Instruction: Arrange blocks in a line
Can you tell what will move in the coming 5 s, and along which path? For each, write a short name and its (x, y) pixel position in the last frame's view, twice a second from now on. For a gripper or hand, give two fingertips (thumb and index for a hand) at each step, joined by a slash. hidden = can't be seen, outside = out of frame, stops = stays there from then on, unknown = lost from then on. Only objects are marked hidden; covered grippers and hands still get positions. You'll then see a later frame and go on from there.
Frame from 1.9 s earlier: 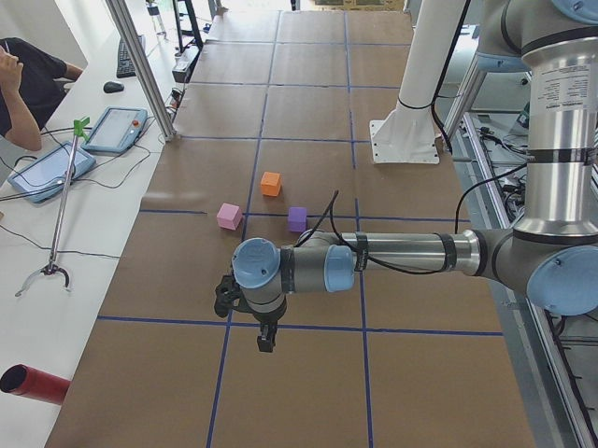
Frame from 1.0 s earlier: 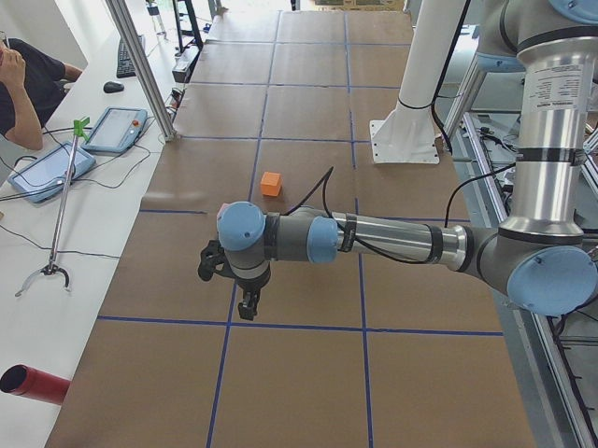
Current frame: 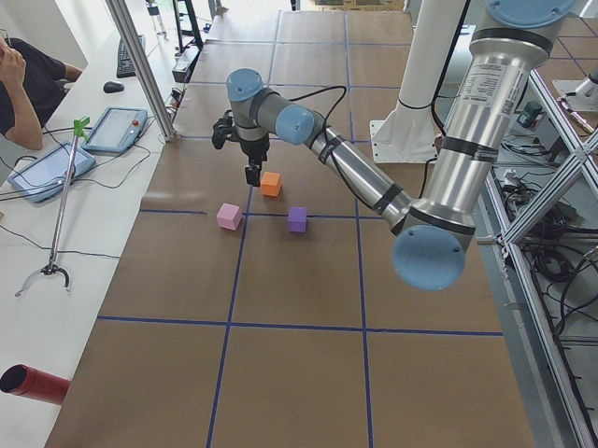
person's hand: (6, 53)/(2, 43) (4, 54)/(7, 44) (27, 74)/(31, 67) (54, 95)/(58, 94) (70, 111)/(76, 113) (73, 119)/(83, 121) (76, 126)/(89, 129) stops
robot's left gripper: (259, 181)/(265, 158) (270, 175)/(275, 156) (270, 179)/(276, 161) (270, 182)/(276, 164) (265, 187)/(272, 170) (264, 188)/(270, 172) (264, 190)/(269, 173) (271, 189)/(276, 172) (271, 191)/(276, 174) stops

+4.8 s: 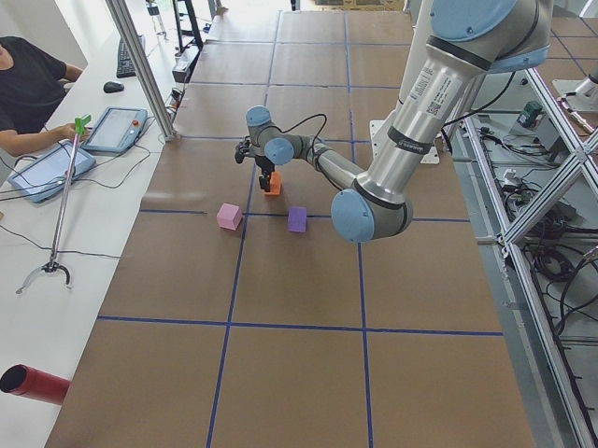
orange block: (272, 184) (266, 175) (261, 166) (260, 171) (265, 191) (268, 203) (268, 211) (267, 214) (266, 216) stops
robot's left gripper: (268, 192)/(273, 175) (265, 189)/(268, 178) (257, 173)/(260, 163) (255, 179)/(260, 169) (265, 199)/(269, 187) (264, 214)/(267, 201) (265, 219)/(267, 206) (263, 222)/(266, 210) (261, 224)/(264, 212) (261, 226)/(263, 213) (259, 228)/(263, 208)

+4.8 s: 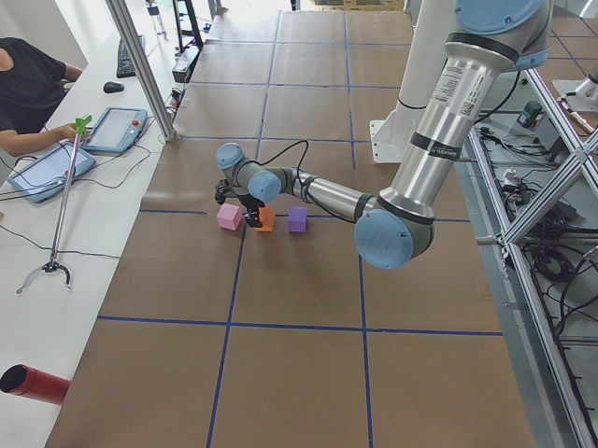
robot's left gripper: (260, 227)/(263, 210) (258, 227)/(263, 207) (241, 216)/(246, 194) (222, 233)/(232, 208) (241, 317)/(254, 284) (275, 361)/(284, 324) (262, 351)/(270, 316) (256, 341)/(265, 307) (259, 341)/(268, 307) stops

